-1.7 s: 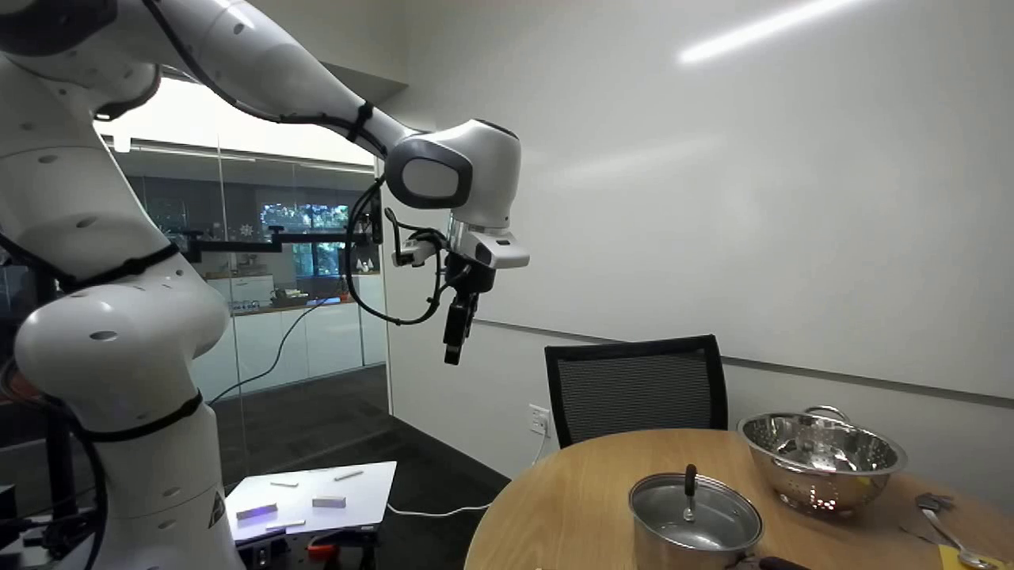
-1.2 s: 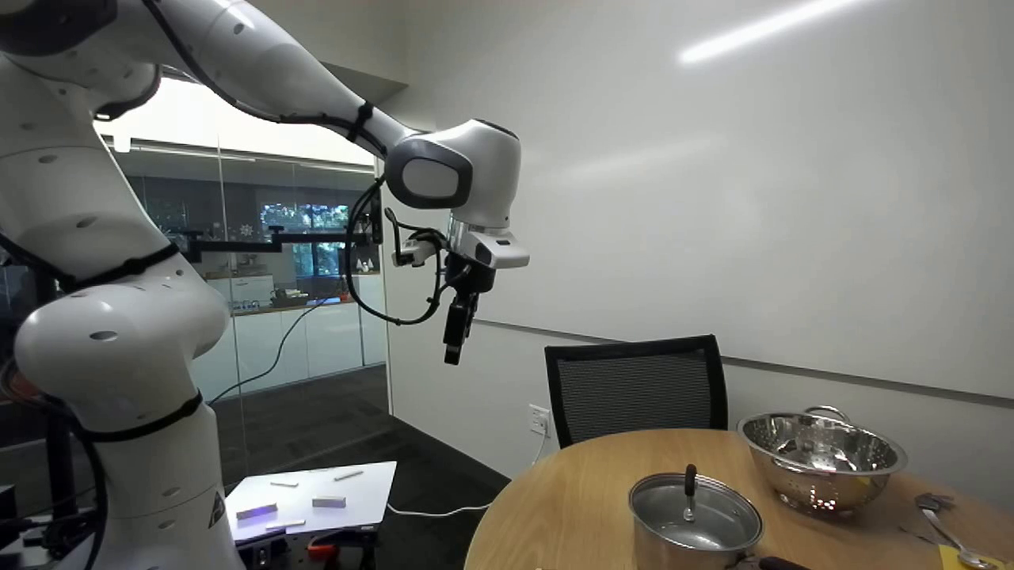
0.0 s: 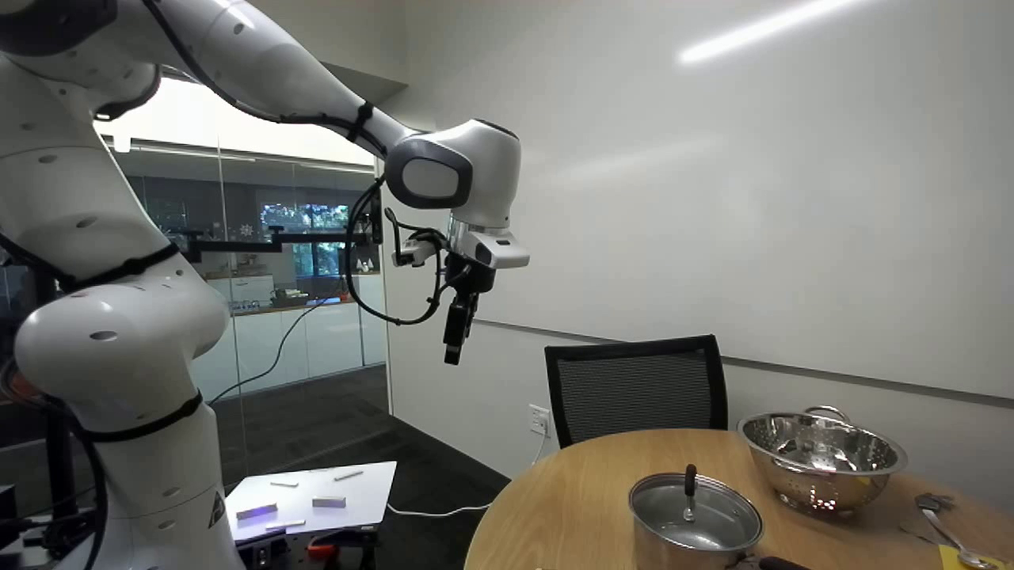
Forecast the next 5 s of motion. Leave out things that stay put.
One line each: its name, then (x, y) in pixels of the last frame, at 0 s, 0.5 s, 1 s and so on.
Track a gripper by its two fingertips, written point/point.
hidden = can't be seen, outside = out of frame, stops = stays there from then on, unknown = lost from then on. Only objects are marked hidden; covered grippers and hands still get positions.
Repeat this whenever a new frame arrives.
gripper: (454, 362)/(463, 337) (454, 362)/(463, 337) (454, 362)/(463, 337) (454, 362)/(463, 337) (477, 359)/(485, 334) (552, 352)/(544, 325) (617, 338)/(578, 317) (655, 337)/(595, 320) (674, 344)/(611, 330) (697, 376)/(632, 366) (701, 412)/(636, 402)

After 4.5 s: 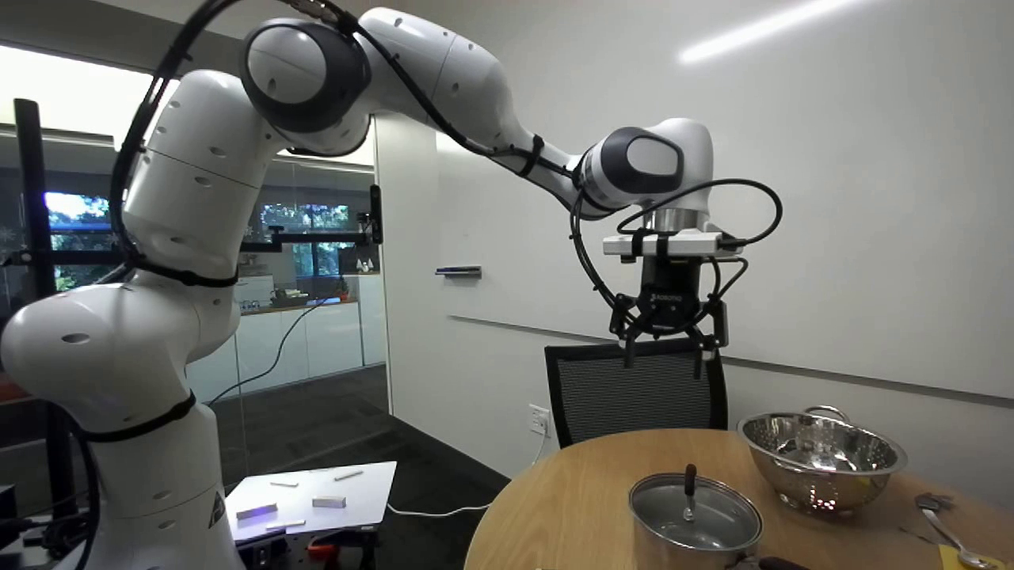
glass pot lid with black handle: (694, 508) (694, 508) (694, 508) (694, 508) (694, 508) (694, 508) (694, 508) (695, 503) (696, 499) (699, 491) (699, 459)
gripper: (696, 379)/(632, 368) (703, 414)/(638, 404) (715, 444)/(649, 436) (730, 461)/(662, 458) (709, 450)/(647, 448) (706, 465)/(643, 461) (700, 477)/(649, 473) (688, 478)/(673, 477) (686, 478)/(676, 478) (700, 458)/(690, 458) (700, 428)/(691, 428)

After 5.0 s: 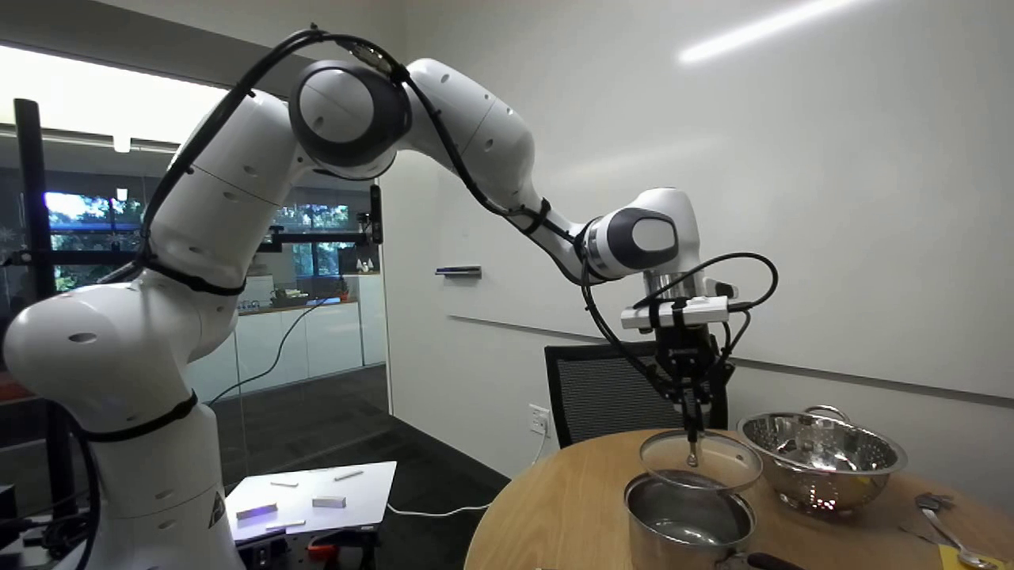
glass pot lid with black handle: (699, 459) (650, 440) (599, 434) (558, 454) (550, 476) (556, 498) (567, 524) (571, 537) stops
gripper: (700, 428)/(691, 428) (656, 411)/(647, 410) (607, 405)/(599, 405) (562, 425)/(555, 424) (559, 451)/(551, 451) (560, 467)/(552, 468) (573, 490)/(565, 491) (577, 502)/(568, 503) (577, 511)/(569, 512) (580, 513)/(565, 514) (597, 494)/(553, 498)

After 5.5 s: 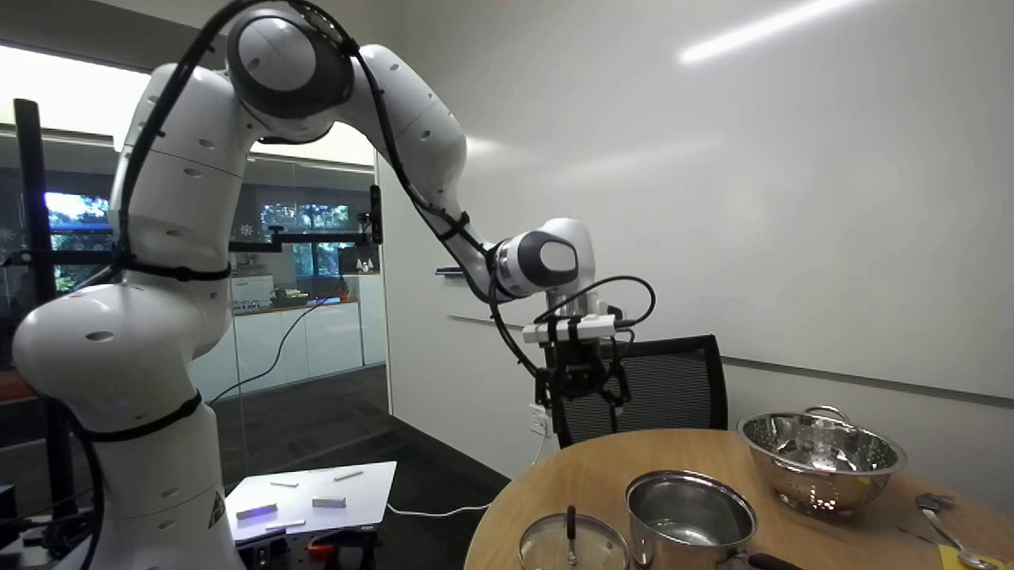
gripper: (613, 432)/(560, 433) (644, 322)/(591, 329) (649, 261)/(603, 278) (625, 253)/(600, 276) (605, 268)/(595, 290) (619, 264)/(602, 287) (655, 195)/(607, 236) (611, 227)/(549, 246) (643, 369)/(538, 350) (631, 444)/(519, 409) (621, 452)/(513, 416)

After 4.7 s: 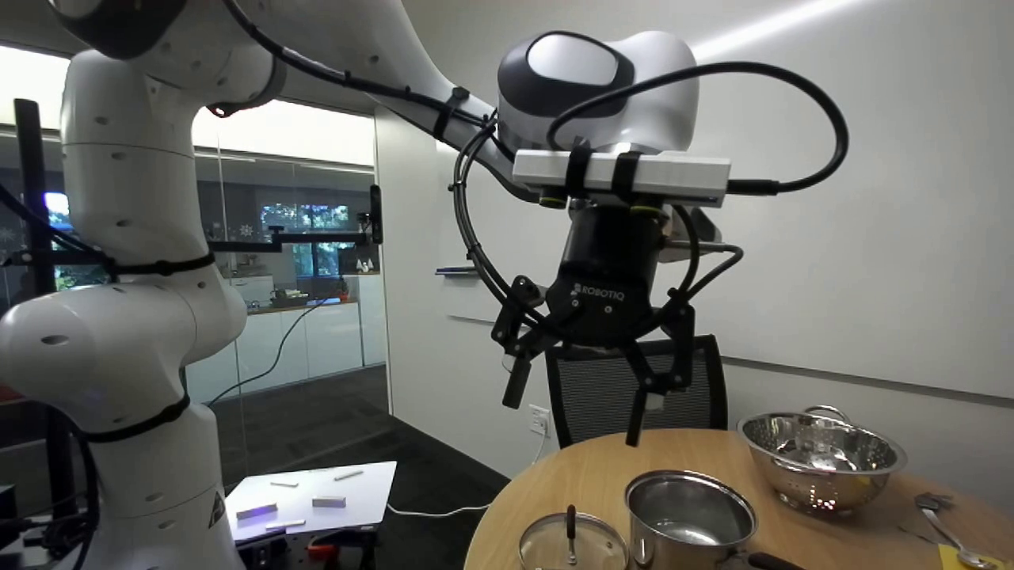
gripper: (631, 444)/(519, 409) (600, 460)/(501, 424) (594, 476)/(505, 451) (575, 501)/(491, 480) (567, 522)/(482, 495) (566, 537)/(478, 513) (561, 560)/(474, 539) outside/(476, 562) outside outside outside

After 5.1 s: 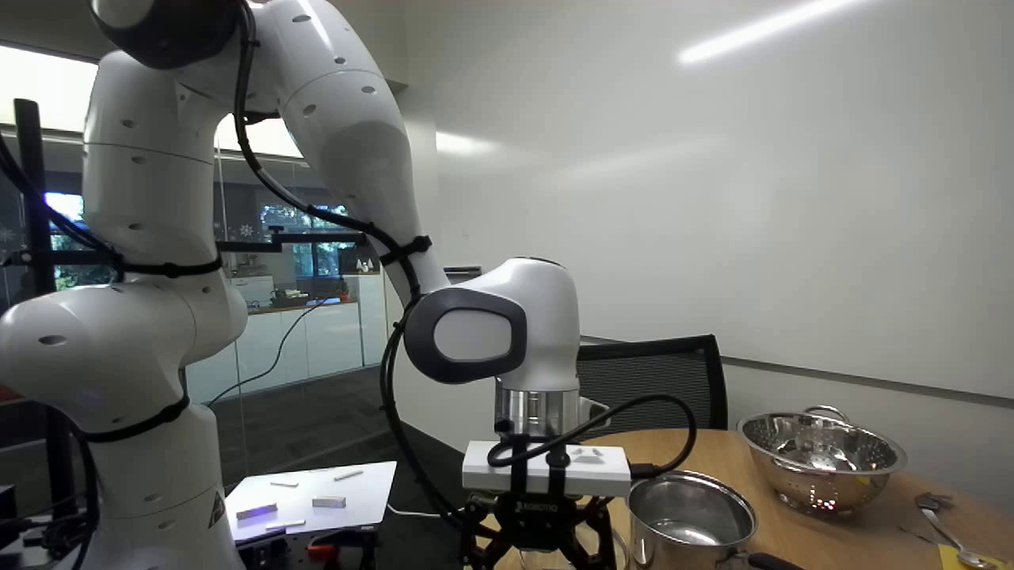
yellow and grey box: hidden hidden hidden hidden hidden hidden hidden hidden hidden (577, 552) (581, 530)
gripper: outside outside outside outside outside outside outside outside outside outside/(553, 568) (607, 510)/(563, 503)

